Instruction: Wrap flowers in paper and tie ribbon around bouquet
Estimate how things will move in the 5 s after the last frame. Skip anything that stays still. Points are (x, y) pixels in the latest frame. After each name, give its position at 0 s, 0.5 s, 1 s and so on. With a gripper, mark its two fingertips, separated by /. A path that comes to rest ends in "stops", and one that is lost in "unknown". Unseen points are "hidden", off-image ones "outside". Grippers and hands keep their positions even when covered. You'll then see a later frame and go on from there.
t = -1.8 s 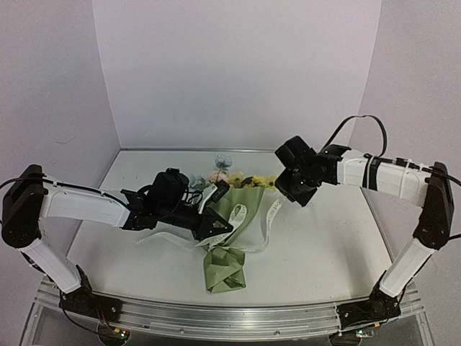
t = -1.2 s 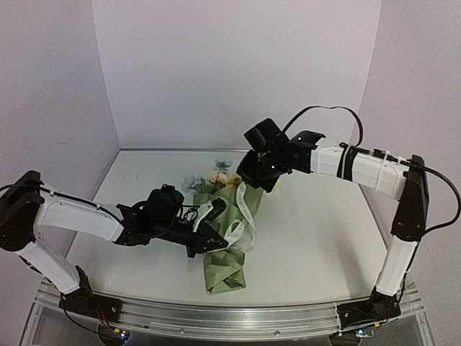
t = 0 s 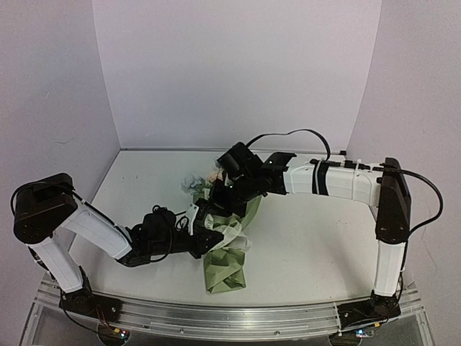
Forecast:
white printed ribbon: (217, 236) (218, 239) (213, 242) (209, 243) (207, 243) (207, 243) (207, 243) (205, 242) (202, 242) stops
left gripper: (224, 235)/(223, 238) (225, 238)/(224, 241) (203, 228)/(203, 231) (195, 210)/(195, 213) (192, 209)/(192, 213) (192, 216)/(185, 234) (196, 215)/(192, 232) (194, 217)/(192, 221) (186, 210)/(185, 213) (185, 210)/(183, 212) (185, 204)/(184, 206)
right gripper: (208, 212)/(210, 214) (211, 221)/(213, 223) (209, 224)/(211, 226) (201, 232)/(203, 234) (202, 233)/(204, 236) (195, 232)/(197, 235) (192, 229)/(194, 232) (200, 232)/(205, 240) (230, 235)/(235, 250) (234, 236)/(237, 251) (230, 231)/(232, 234)

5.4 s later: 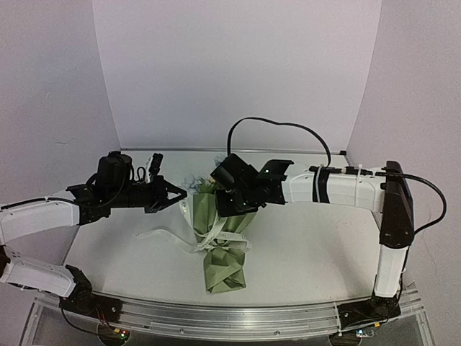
white printed ribbon: (206, 233) (214, 238) (217, 245) (218, 248) (216, 247) (216, 247) (216, 246) (215, 246) (215, 245) (212, 242) (210, 237)
left gripper: (187, 192)/(187, 195) (229, 238)/(228, 241) (223, 269)/(221, 270) (217, 252)/(215, 254) (213, 216)/(212, 221) (212, 210)/(210, 214) (211, 211)/(209, 214) (208, 212)/(207, 215) (205, 212)/(205, 215) (202, 209)/(201, 211) (198, 204)/(197, 207)
right gripper: (218, 214)/(220, 216) (218, 213)/(220, 216) (216, 212)/(218, 214) (216, 212)/(218, 215) (213, 214)/(215, 217) (212, 214)/(215, 218) (212, 218)/(216, 224) (212, 240)/(217, 249) (212, 257)/(218, 268) (223, 260)/(226, 266) (238, 254)/(240, 257)

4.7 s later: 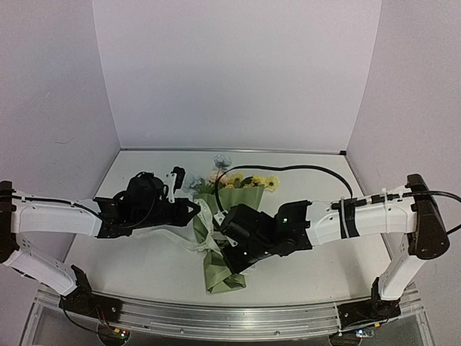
white printed ribbon: (210, 240) (210, 236) (213, 237) (210, 238) (209, 242) (212, 249) (216, 252) (216, 251) (212, 251) stops
left gripper: (200, 207)/(200, 210) (197, 203)/(196, 206) (194, 198)/(193, 201) (197, 202)/(196, 204) (201, 213)/(200, 216) (205, 232)/(205, 236) (206, 249)/(205, 253) (202, 250)/(201, 254) (190, 239)/(190, 243) (201, 219)/(200, 223) (218, 231)/(215, 236)
right gripper: (228, 261)/(230, 264) (243, 251)/(245, 254) (250, 251)/(252, 254) (237, 252)/(239, 254) (226, 249)/(228, 252) (227, 246)/(229, 249) (230, 244)/(231, 247) stops

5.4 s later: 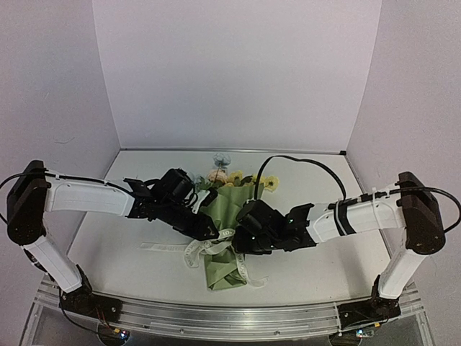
left gripper: (219, 233)/(218, 237) (218, 234)/(217, 239) (218, 235)/(216, 239) (218, 234)/(217, 237) (218, 234)/(217, 238) (219, 237)/(218, 240) (218, 232)/(217, 235) (210, 222)/(208, 226) (199, 223)/(198, 228) (206, 232)/(202, 239) (208, 234)/(204, 241)
right gripper: (232, 245)/(233, 248) (232, 246)/(233, 249) (231, 246)/(233, 249) (230, 243)/(231, 246) (226, 240)/(228, 243) (220, 234)/(221, 237) (218, 230)/(219, 233) stops

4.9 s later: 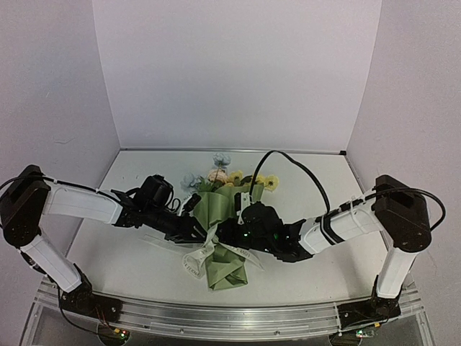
left gripper: (208, 234)/(205, 241) (208, 233)/(203, 242) (209, 231)/(206, 237) (210, 229)/(208, 233) (213, 227)/(211, 230) (212, 230)/(211, 233) (212, 231)/(210, 234) stops
right gripper: (215, 231)/(217, 234) (216, 231)/(217, 234) (221, 231)/(223, 234) (227, 230)/(228, 233) (220, 243)/(225, 250) (203, 255)/(207, 265) (204, 256)/(208, 268) (201, 259)/(204, 272) (197, 262)/(200, 277) (194, 259)/(196, 272) (199, 251)/(200, 261)

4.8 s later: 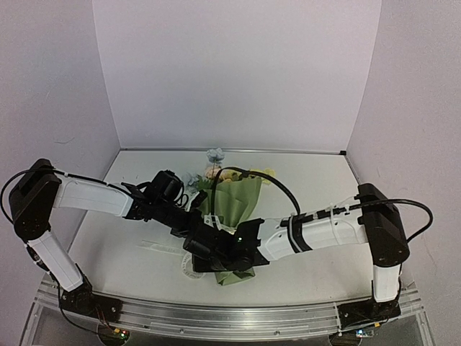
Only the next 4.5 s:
white printed ribbon: (205, 247) (207, 244) (212, 242) (216, 242) (207, 244) (209, 245) (210, 247) (210, 248) stops
left gripper: (211, 232)/(210, 235) (207, 235)/(206, 238) (205, 231)/(203, 234) (202, 229)/(201, 232) (200, 227)/(199, 230) (194, 233)/(192, 236) (192, 231)/(191, 235) (193, 231)/(192, 234) stops
right gripper: (192, 257)/(194, 270) (208, 244)/(210, 248) (232, 245)/(233, 249) (240, 253)/(241, 257) (229, 255)/(230, 259) (236, 249)/(238, 257) (237, 252)/(241, 264) (236, 250)/(239, 259) (235, 248)/(237, 255) (234, 247)/(237, 252)

